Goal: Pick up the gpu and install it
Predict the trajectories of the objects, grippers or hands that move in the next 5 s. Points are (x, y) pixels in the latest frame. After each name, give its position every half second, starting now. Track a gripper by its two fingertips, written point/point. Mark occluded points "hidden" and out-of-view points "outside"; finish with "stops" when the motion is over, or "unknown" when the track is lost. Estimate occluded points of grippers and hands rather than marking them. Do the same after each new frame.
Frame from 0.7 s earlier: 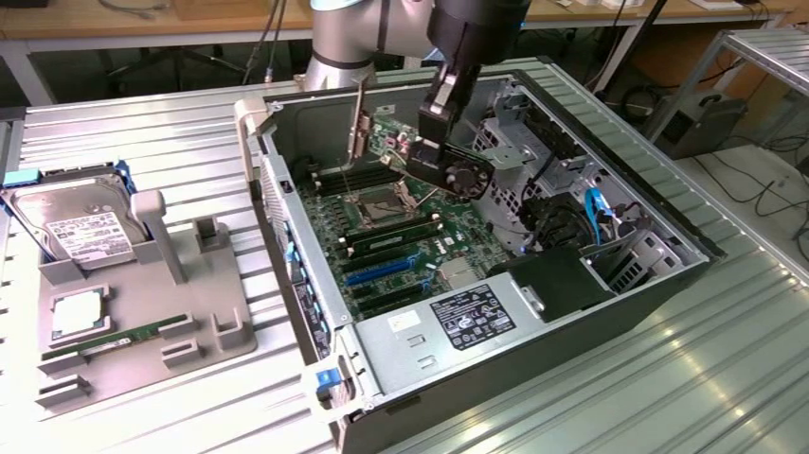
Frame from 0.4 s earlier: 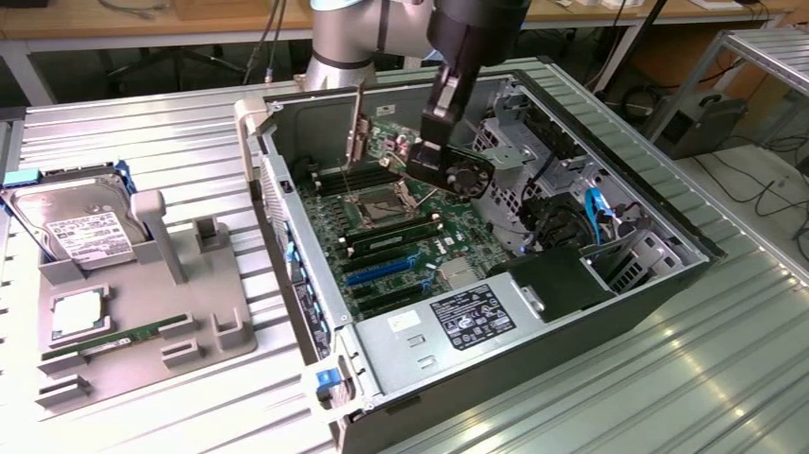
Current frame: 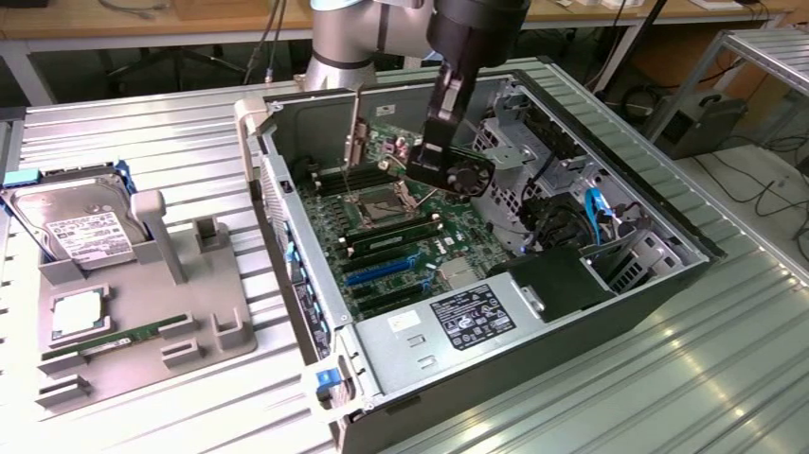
graphics card: (420, 158) (420, 158) (419, 159) (418, 161) (417, 163) (416, 167) (416, 178) (414, 189) (411, 199) (405, 207) (399, 214)
gripper: (434, 153)/(431, 162) (433, 154)/(432, 163) (433, 154)/(433, 164) (432, 154)/(433, 164) (431, 154)/(433, 165) (429, 156)/(433, 166) (430, 163)/(435, 174) (431, 177)/(437, 188) (428, 185)/(434, 196) (421, 192)/(427, 203) (411, 200)/(417, 211)

